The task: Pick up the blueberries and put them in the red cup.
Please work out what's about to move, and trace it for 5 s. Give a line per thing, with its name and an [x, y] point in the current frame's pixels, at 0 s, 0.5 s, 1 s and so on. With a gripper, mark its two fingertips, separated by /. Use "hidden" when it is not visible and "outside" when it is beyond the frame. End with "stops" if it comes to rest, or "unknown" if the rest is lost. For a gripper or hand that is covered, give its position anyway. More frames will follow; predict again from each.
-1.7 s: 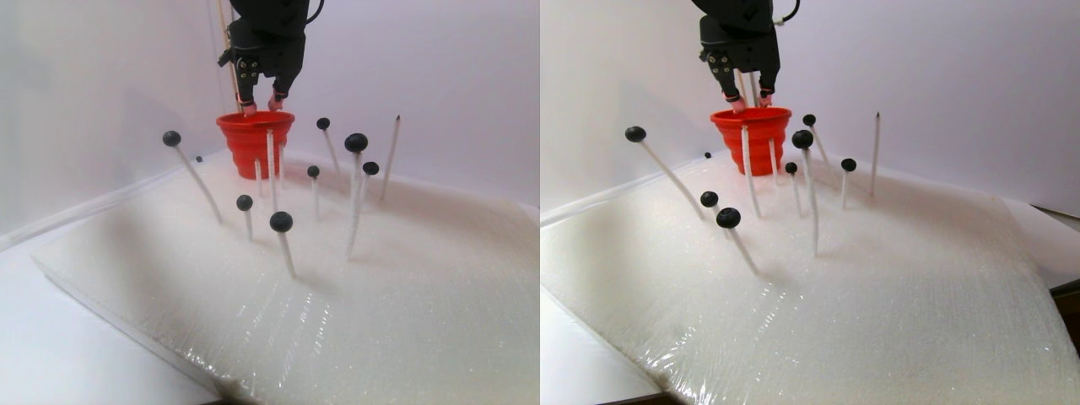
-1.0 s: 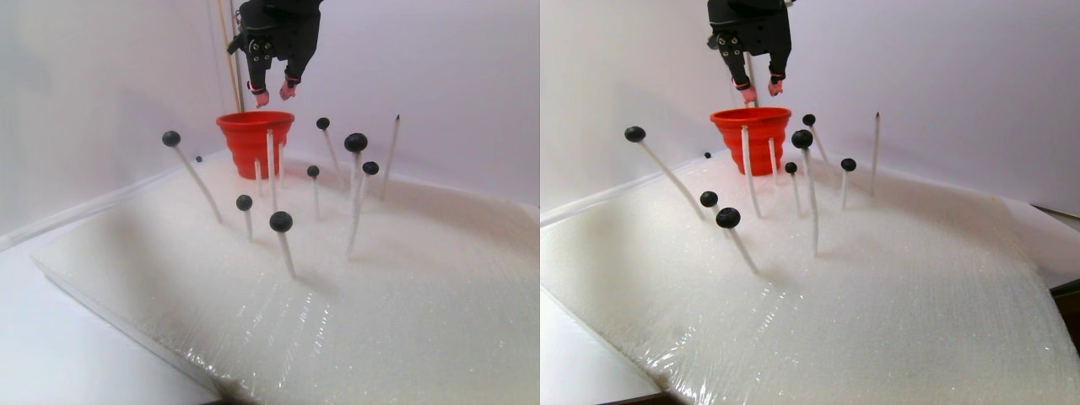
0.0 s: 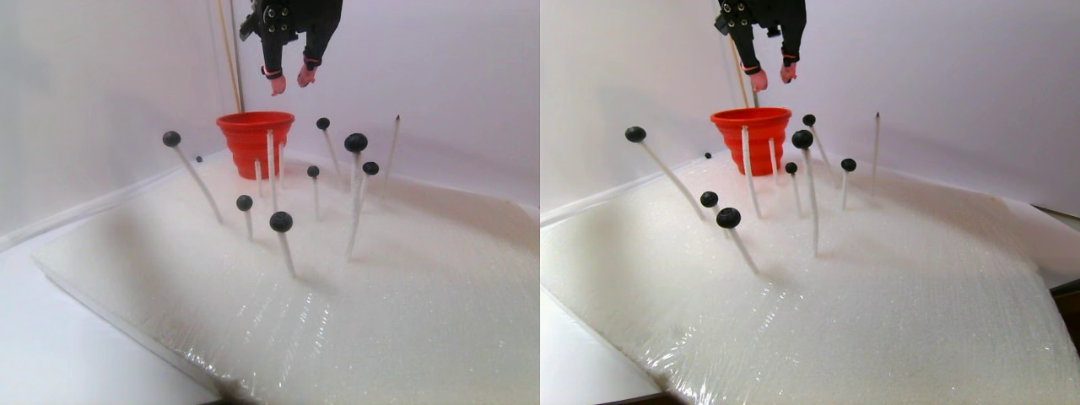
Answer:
black gripper with pink fingertips: [278, 93]/[304, 84] [292, 91]/[318, 82] [303, 91]/[330, 81] [307, 100]/[335, 88] [309, 111]/[338, 99] [308, 122]/[339, 110] [307, 126]/[339, 115] [307, 129]/[339, 119] stops

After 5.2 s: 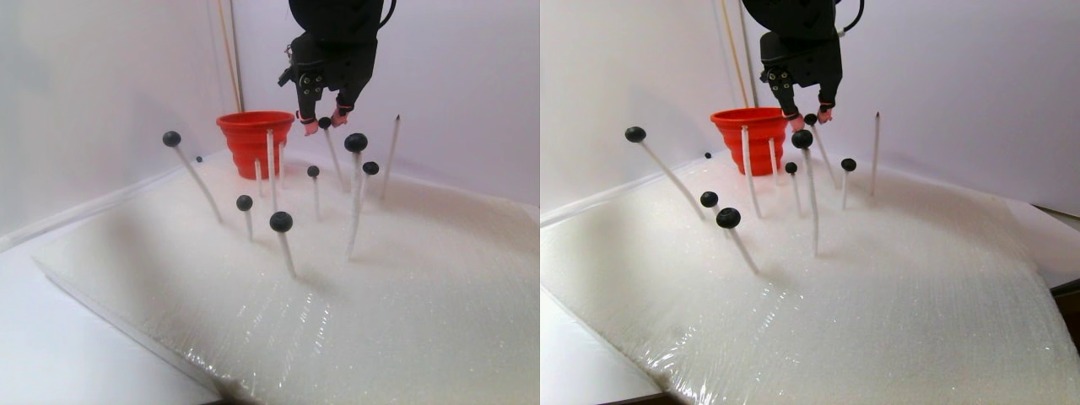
blueberry: [324, 121] [326, 121] [318, 116] [309, 111] [295, 101] [283, 102] [272, 103] [262, 103] [260, 106] hidden hidden
black gripper with pink fingertips: [312, 132]/[336, 125] [314, 132]/[337, 123] [306, 126]/[329, 118] [298, 119]/[320, 112] [285, 111]/[305, 105] [273, 110]/[293, 105] [262, 110]/[282, 105] [251, 110]/[273, 106] stops

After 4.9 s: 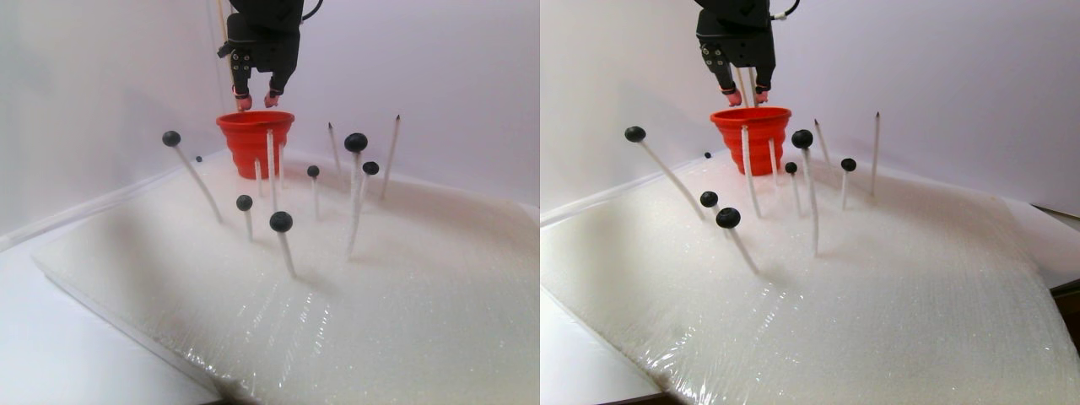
black gripper with pink fingertips: [245, 108]/[270, 105] [242, 104]/[268, 100] [238, 105]/[265, 101] [234, 104]/[261, 100] [233, 93]/[260, 89] [234, 92]/[264, 89] [235, 91]/[267, 88] [235, 90]/[267, 86] [235, 88]/[268, 85] [233, 93]/[268, 89] [224, 96]/[262, 93]

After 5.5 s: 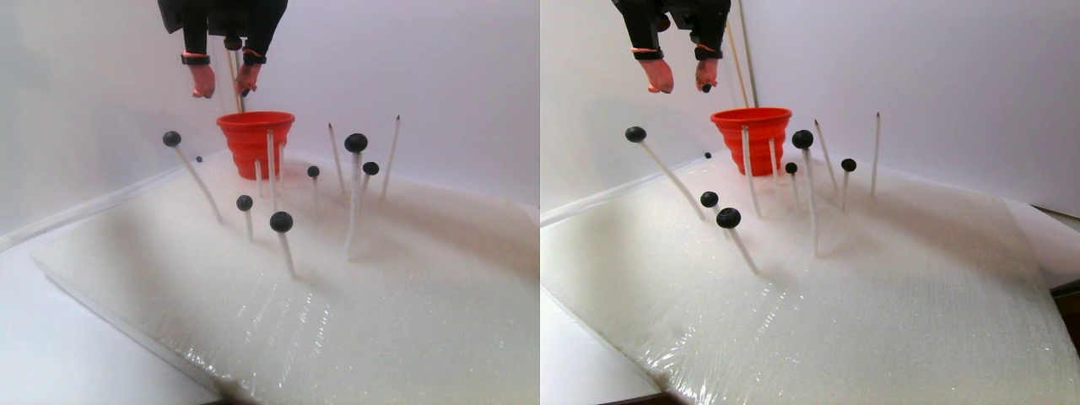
black gripper with pink fingertips: [204, 96]/[245, 93] [181, 103]/[223, 101] [164, 105]/[209, 103] [153, 111]/[198, 109] [148, 125]/[194, 122] [148, 139]/[193, 135] [152, 143]/[193, 139] [157, 142]/[193, 138] [162, 141]/[194, 137] [163, 136]/[193, 132] [161, 128]/[192, 125]

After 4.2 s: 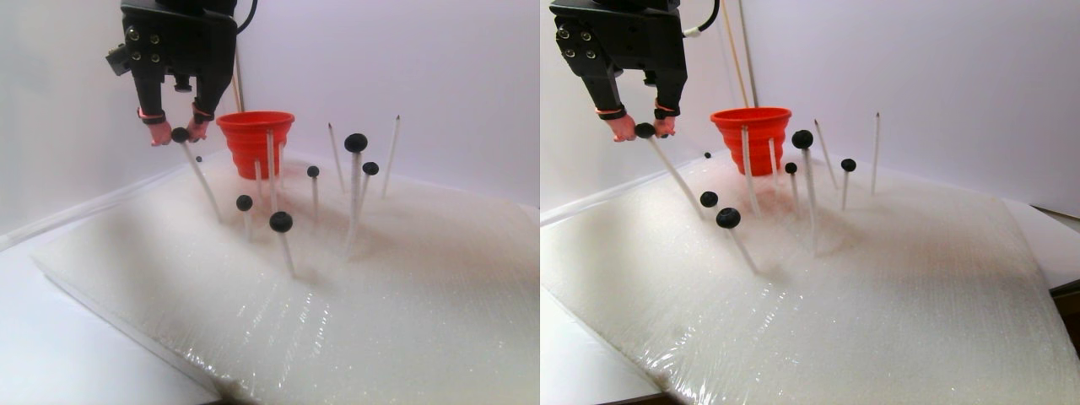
blueberry: [179, 135] [178, 127] [176, 119] [180, 111] [204, 105] [224, 106] [238, 106] [246, 103] [253, 105] [256, 106] hidden
black gripper with pink fingertips: [164, 140]/[194, 137] [162, 133]/[193, 129] [160, 126]/[192, 122] [164, 118]/[195, 115] [189, 113]/[217, 110] [211, 114]/[237, 111] [226, 113]/[250, 110] [235, 110]/[258, 106] [241, 111]/[265, 106] stops

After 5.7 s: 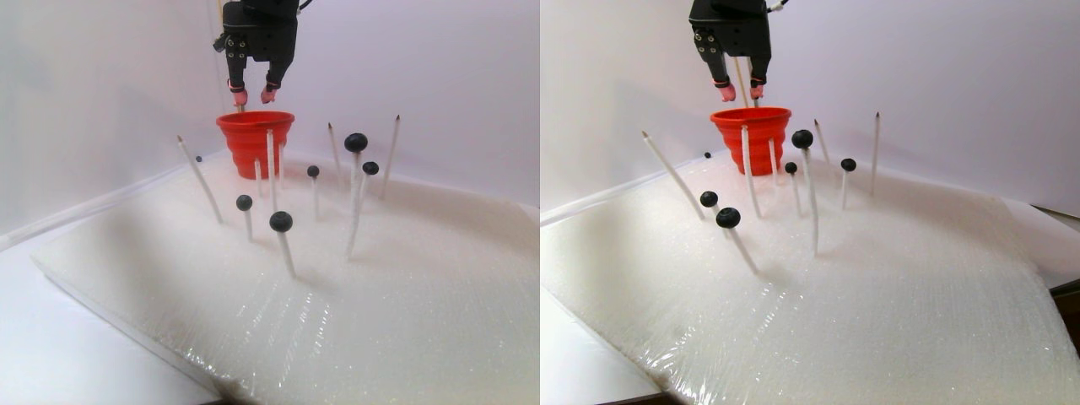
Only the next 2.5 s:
black gripper with pink fingertips: [241, 105]/[268, 101] [249, 99]/[276, 96] [257, 94]/[284, 90] [262, 90]/[291, 85] [277, 87]/[307, 82] [284, 87]/[316, 82]

